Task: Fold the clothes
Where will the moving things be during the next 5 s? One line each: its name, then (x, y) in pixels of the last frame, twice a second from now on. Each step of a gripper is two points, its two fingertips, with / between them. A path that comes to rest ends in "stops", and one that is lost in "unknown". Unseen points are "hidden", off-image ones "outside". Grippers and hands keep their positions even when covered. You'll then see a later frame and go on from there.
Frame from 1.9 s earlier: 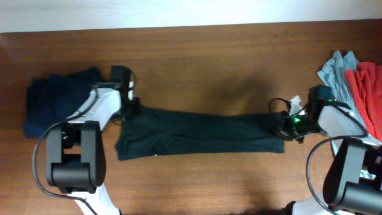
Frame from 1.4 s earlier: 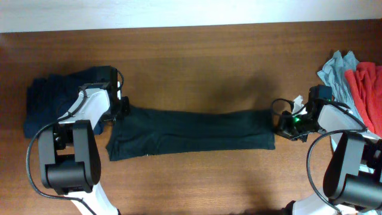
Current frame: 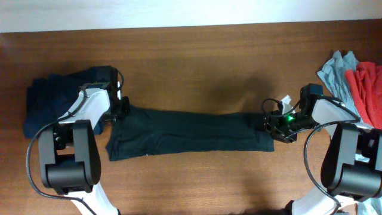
black Nike shirt: (186, 133) (190, 132) (197, 132) (190, 131) (174, 132) stops
robot's left gripper: (117, 115)/(119, 115) (117, 115)/(119, 115) (110, 95)/(112, 94) (108, 73)/(109, 72) (108, 76)/(110, 76) stops
robot's right gripper: (257, 130)/(269, 138) (263, 138)/(263, 138) (280, 128)/(280, 128) (239, 120)/(239, 121) (190, 126)/(191, 126) (177, 131)/(187, 127) (190, 131)/(204, 128) (185, 143)/(197, 130) (180, 146)/(191, 130) (181, 142)/(186, 135) (179, 144)/(186, 134)

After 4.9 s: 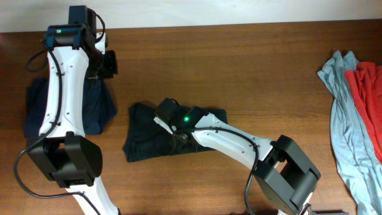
robot's left gripper: (106, 76)/(112, 75) (106, 75)/(113, 74) (106, 75)/(113, 74) (106, 75)/(113, 74) (105, 74)/(113, 73) (102, 75)/(116, 73) (137, 82)/(149, 84) (168, 104)/(178, 108) (174, 114)/(176, 114) (161, 111)/(163, 111) (143, 106)/(151, 105)
robot's right gripper: (180, 142)/(186, 133) (178, 147)/(186, 135) (180, 142)/(183, 138) (184, 143)/(184, 143) (172, 144)/(172, 143) (172, 155)/(179, 145) (214, 118)/(225, 116) (216, 138)/(227, 138) (219, 139)/(224, 139) (219, 142)/(228, 142) (218, 131)/(231, 131)

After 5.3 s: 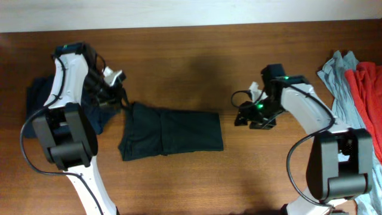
black Nike shirt: (169, 131) (169, 131) (172, 133) (171, 133) (173, 132) (186, 134) (186, 134) (186, 134) (185, 135) (187, 136) (192, 137)
robot's left gripper: (121, 111)/(130, 109) (120, 128)/(128, 125) (137, 129)/(143, 125) (135, 130)/(135, 130) (167, 129)/(168, 129) (190, 128)/(195, 127) (178, 121)/(192, 118) (147, 118)/(156, 115) (148, 123)/(157, 121) (141, 123)/(155, 119) (157, 123)/(177, 122)
robot's right gripper: (235, 124)/(249, 127) (239, 124)/(252, 127) (238, 124)/(252, 127) (238, 123)/(252, 126) (239, 125)/(253, 128) (239, 127)/(253, 129) (239, 127)/(253, 130) (188, 125)/(189, 124) (184, 136)/(184, 136) (209, 119)/(210, 119) (215, 116)/(217, 116)

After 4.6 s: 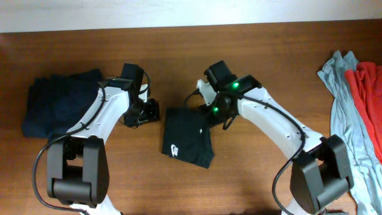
black Nike shirt: (187, 136) (193, 137) (199, 140) (202, 142) (204, 144) (198, 141) (160, 116) (89, 77) (70, 95) (65, 99) (64, 99)
robot's left gripper: (142, 123)/(159, 119) (163, 127)/(183, 126) (177, 137)/(192, 135) (179, 139)/(193, 136) (184, 136)/(196, 132) (189, 138)/(191, 137) (152, 108)/(154, 107) (64, 82)/(65, 79) (45, 122)/(49, 101) (30, 133)/(41, 107) (88, 101)/(121, 103)
robot's right gripper: (204, 122)/(205, 121) (220, 115)/(222, 115) (224, 113)/(226, 113) (209, 128)/(209, 128) (206, 134)/(206, 134) (206, 134)/(206, 134) (223, 108)/(223, 108) (226, 113)/(226, 113) (226, 115)/(227, 115) (224, 97)/(235, 98) (263, 70)/(283, 73)

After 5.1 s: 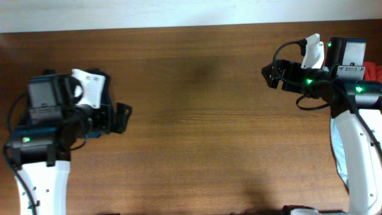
robot's left gripper: (100, 104)/(133, 110) (100, 110)/(133, 117) (100, 110)/(133, 117) (99, 110)/(133, 117) (99, 110)/(133, 117) (99, 110)/(133, 117) (99, 110)/(133, 117) (99, 110)/(133, 117) (86, 117)/(123, 124) (80, 152)/(117, 155) (96, 144)/(129, 147)
robot's right gripper: (263, 71)/(288, 76) (262, 74)/(288, 79) (263, 75)/(289, 80) (282, 79)/(320, 75) (282, 126)/(317, 126) (274, 134)/(307, 135) stops

